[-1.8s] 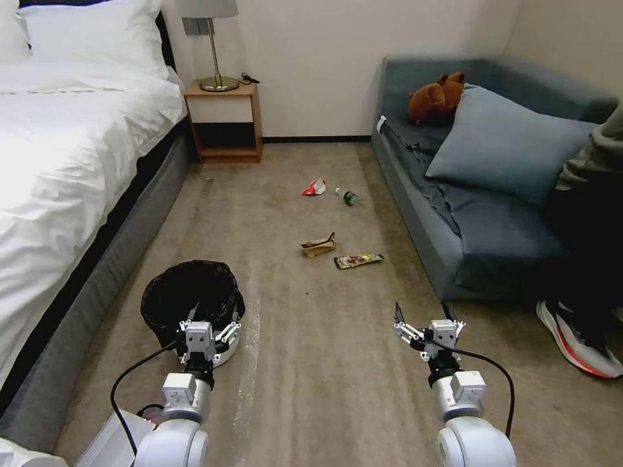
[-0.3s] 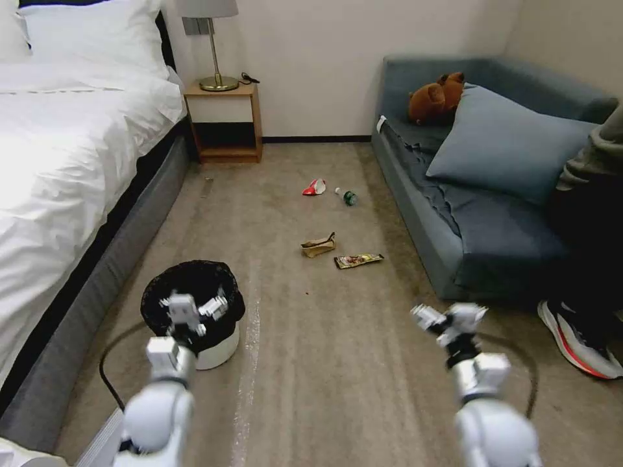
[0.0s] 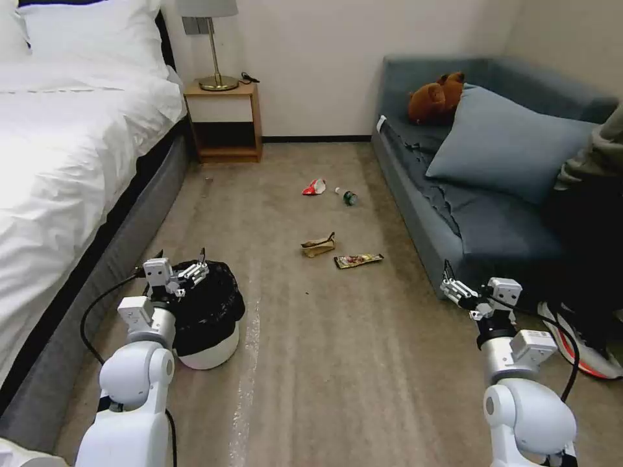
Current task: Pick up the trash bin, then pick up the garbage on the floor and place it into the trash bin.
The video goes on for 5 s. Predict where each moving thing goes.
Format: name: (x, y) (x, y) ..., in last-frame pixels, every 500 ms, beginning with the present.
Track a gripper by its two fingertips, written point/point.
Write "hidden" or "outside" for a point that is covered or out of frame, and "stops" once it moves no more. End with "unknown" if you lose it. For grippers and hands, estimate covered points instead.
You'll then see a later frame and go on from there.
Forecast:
white trash bin with black liner: (194, 312) (194, 312) (194, 312) (194, 312) (194, 312) (194, 312) (198, 310) (196, 297) (197, 287) (206, 285) (206, 286)
robot's left gripper: (161, 256)/(204, 252) (153, 284)/(193, 272) (154, 308)/(185, 284) (132, 316)/(166, 289) (140, 332)/(170, 304) (154, 327)/(176, 305) (161, 322)/(166, 317) (165, 319)/(166, 318) (149, 287)/(151, 286) (160, 287)/(161, 286) (158, 292)/(159, 291)
robot's right gripper: (496, 267)/(446, 262) (489, 274)/(440, 270) (482, 275)/(434, 272) (473, 280)/(427, 277) (473, 281)/(427, 279) (472, 284)/(426, 281) (469, 283)/(424, 281) (467, 283)/(422, 279) (471, 275)/(426, 270) stops

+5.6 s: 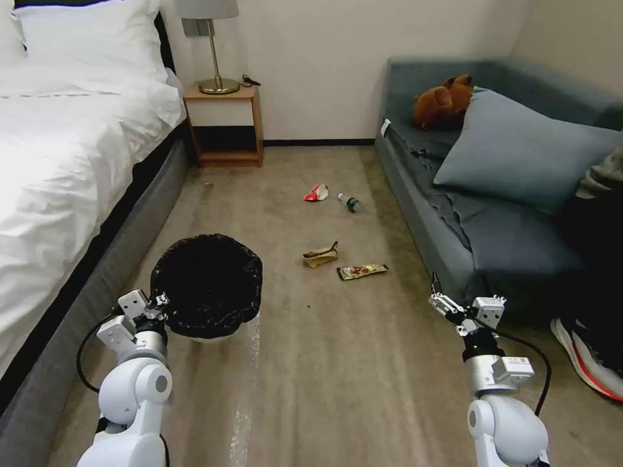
colourful snack wrapper: (362, 271) (364, 283) (366, 294) (368, 306) (369, 317) (371, 333) (375, 347) (377, 356) (378, 363) (379, 370) (379, 370)
crumpled brown paper bag: (320, 256) (320, 266) (320, 277) (320, 287) (320, 299) (320, 312) (321, 325) (322, 334) (322, 341) (322, 346) (322, 346)
robot's right gripper: (481, 276)/(434, 274) (480, 275)/(433, 273) (480, 277)/(433, 275) (477, 277)/(431, 275) (471, 278)/(426, 277) (466, 280)/(421, 280) (468, 280)/(423, 280) (469, 280)/(423, 281) (465, 281)/(420, 281) (433, 294)/(395, 287) (400, 342)/(367, 327)

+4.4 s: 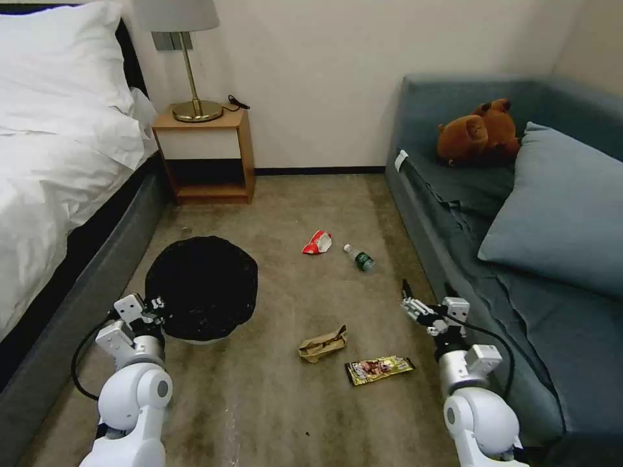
white trash bin with black liner: (201, 289) (203, 295) (207, 295) (211, 296) (215, 298) (222, 300) (222, 298) (221, 297) (222, 299) (223, 299) (227, 304)
colourful snack wrapper: (379, 370) (379, 370) (379, 370) (379, 370) (379, 370) (379, 370) (375, 368) (372, 366) (371, 366) (378, 357) (371, 294)
robot's left gripper: (155, 296)/(157, 295) (156, 299)/(157, 298) (163, 296)/(165, 295) (164, 298)/(166, 297) (169, 301)/(171, 300) (176, 301)/(177, 300) (176, 302)/(178, 301) (175, 298)/(177, 297) (176, 299)/(177, 298) (177, 299)/(178, 298) (181, 305)/(183, 304)
robot's right gripper: (441, 288)/(402, 283) (402, 334)/(369, 320) (399, 376)/(367, 357) (395, 382)/(365, 362) (395, 383)/(366, 363) (402, 377)/(375, 359) (398, 369)/(372, 352) (390, 366)/(373, 356) (384, 363)/(381, 361) (387, 350)/(387, 350) (383, 277)/(383, 277)

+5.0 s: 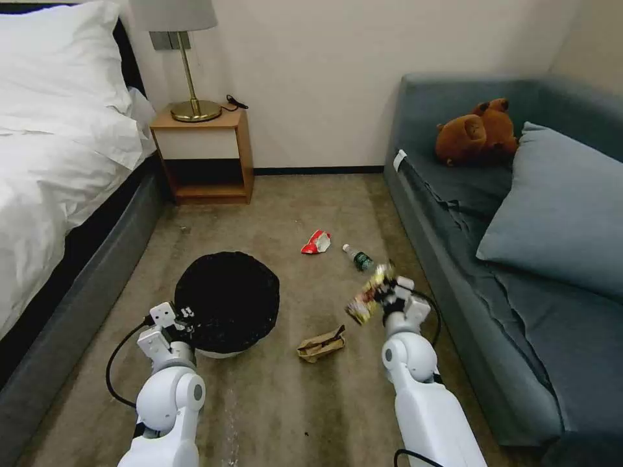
white trash bin with black liner: (227, 304) (231, 304) (241, 304) (247, 301) (251, 298) (251, 300) (237, 297) (230, 297) (234, 301) (237, 304) (239, 303)
colourful snack wrapper: (371, 294) (313, 252) (255, 256) (246, 264) (251, 279) (253, 312) (246, 310) (244, 311) (249, 314) (253, 318) (254, 317)
robot's left gripper: (181, 305)/(183, 304) (186, 305)/(188, 304) (198, 304)/(200, 304) (204, 301)/(206, 300) (208, 299)/(209, 298) (208, 301)/(209, 300) (195, 300)/(197, 299) (186, 298)/(188, 297) (189, 304)/(191, 304) (194, 308)/(195, 307) (195, 305)/(196, 304)
robot's right gripper: (383, 277)/(383, 277) (329, 234)/(328, 234) (264, 239)/(264, 239) (252, 253)/(251, 253) (257, 266)/(249, 270) (273, 260)/(244, 272) (330, 229)/(292, 240) (344, 256)/(318, 279) (317, 317)/(305, 350) (319, 329)/(313, 362) (327, 333)/(321, 359)

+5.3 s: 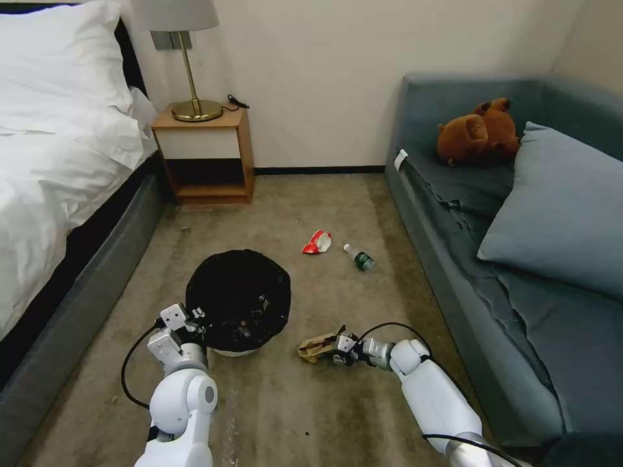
crumpled brown paper bag: (322, 346) (324, 347) (330, 324) (340, 286) (264, 227) (222, 282) (236, 309) (238, 318) stops
robot's right gripper: (328, 340)/(324, 354) (327, 353)/(327, 353) (330, 337)/(330, 337) (343, 288)/(342, 288) (272, 238)/(271, 238) (226, 288)/(226, 289) (252, 279)/(232, 294) (319, 240)/(281, 254) (391, 249)/(349, 255) (391, 279)/(353, 282) (392, 280)/(353, 284)

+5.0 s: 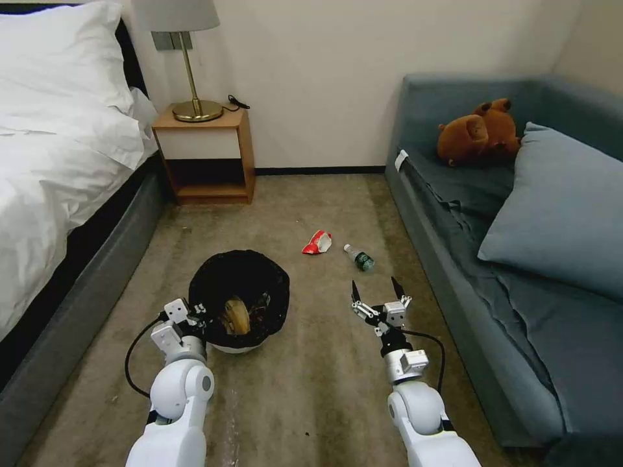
robot's right gripper: (392, 280)/(353, 284) (392, 280)/(354, 285) (391, 283)/(356, 288) (393, 280)/(357, 285) (393, 281)/(356, 286) (392, 282)/(356, 288) (392, 282)/(355, 289) (387, 286)/(351, 292) (384, 292)/(348, 300) stops

